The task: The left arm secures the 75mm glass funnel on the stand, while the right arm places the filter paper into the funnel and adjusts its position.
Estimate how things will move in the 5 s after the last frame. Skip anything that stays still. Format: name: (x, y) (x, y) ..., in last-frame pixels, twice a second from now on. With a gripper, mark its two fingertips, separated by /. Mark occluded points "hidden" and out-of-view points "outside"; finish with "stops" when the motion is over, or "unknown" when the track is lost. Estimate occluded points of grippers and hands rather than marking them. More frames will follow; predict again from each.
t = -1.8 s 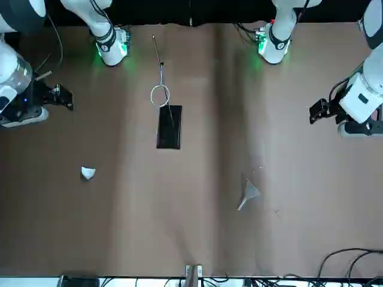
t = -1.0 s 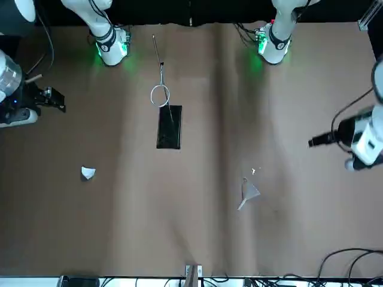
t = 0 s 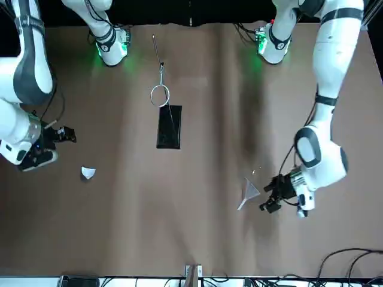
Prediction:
clear glass funnel: (249, 192) (249, 192) (248, 193) (246, 197) (246, 200) (251, 190) (255, 172) (249, 159) (242, 148) (239, 144) (238, 145)
white folded filter paper: (88, 173) (88, 173) (88, 173) (88, 173) (88, 173) (88, 173) (88, 173) (88, 173) (88, 168) (90, 155) (93, 136)
left gripper: (75, 142)/(75, 137) (75, 158)/(75, 154) (81, 170)/(80, 163) (83, 172)/(82, 165) (84, 170)/(84, 166) (84, 169)/(85, 166) (85, 169)/(85, 166) (85, 169)/(86, 166) (84, 166)/(85, 163) (85, 153)/(86, 150) (88, 135)/(88, 132)
right gripper: (264, 189)/(260, 208) (258, 189)/(255, 209) (256, 190)/(252, 209) (253, 197)/(252, 205) (253, 201)/(253, 205) (258, 192)/(258, 196) (263, 174)/(263, 177) (254, 161)/(255, 165) (246, 149)/(247, 153) (243, 145)/(243, 149) (241, 145)/(241, 148)

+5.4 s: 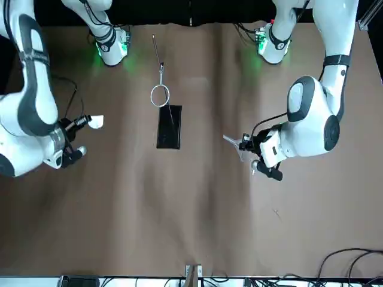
clear glass funnel: (237, 146) (235, 151) (231, 152) (214, 138) (196, 123) (180, 110) (170, 98) (161, 86) (156, 81) (157, 83) (158, 86)
right gripper: (239, 145)/(240, 148) (236, 146)/(237, 150) (232, 145)/(233, 148) (214, 128)/(216, 131) (197, 110)/(199, 113) (181, 94)/(184, 97) (172, 84)/(175, 87) (163, 74)/(166, 78) (158, 70)/(161, 73) (160, 73)/(163, 76) (160, 77)/(163, 80)

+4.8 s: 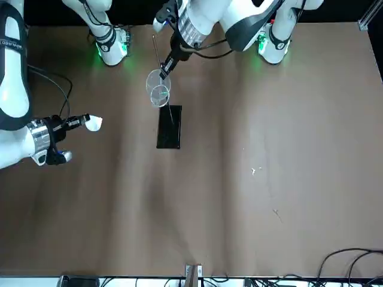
clear glass funnel: (158, 85) (158, 89) (158, 93) stops
white folded filter paper: (93, 123) (101, 120) (110, 117) (119, 108) (130, 90) (137, 83) (143, 82) (151, 85) (157, 89) (160, 93) (159, 94)
left gripper: (89, 119)/(89, 116) (97, 116)/(96, 112) (105, 113)/(104, 109) (115, 102)/(113, 98) (126, 84)/(124, 80) (133, 78)/(130, 73) (139, 77)/(136, 73) (147, 80)/(144, 76) (152, 83)/(150, 79) (149, 90)/(147, 86) (136, 102)/(134, 97)
right gripper: (160, 75)/(163, 78) (161, 79)/(164, 82) (161, 83)/(164, 86) (161, 85)/(164, 88) (161, 87)/(164, 90) (160, 90)/(163, 93) (163, 98)/(167, 101) (182, 112)/(188, 115) (213, 127)/(220, 129) (241, 130)/(248, 133) (263, 123)/(268, 127)

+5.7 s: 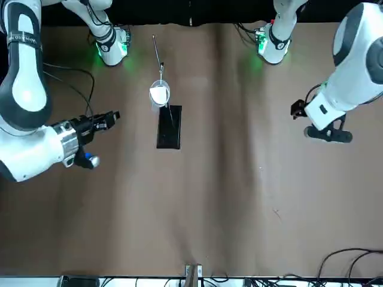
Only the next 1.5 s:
left gripper: (119, 117)/(118, 112) (99, 119)/(98, 115) (79, 122)/(79, 117) (60, 124)/(60, 119)
right gripper: (292, 114)/(294, 118) (298, 111)/(300, 115) (304, 108)/(306, 112) (309, 105)/(311, 109)

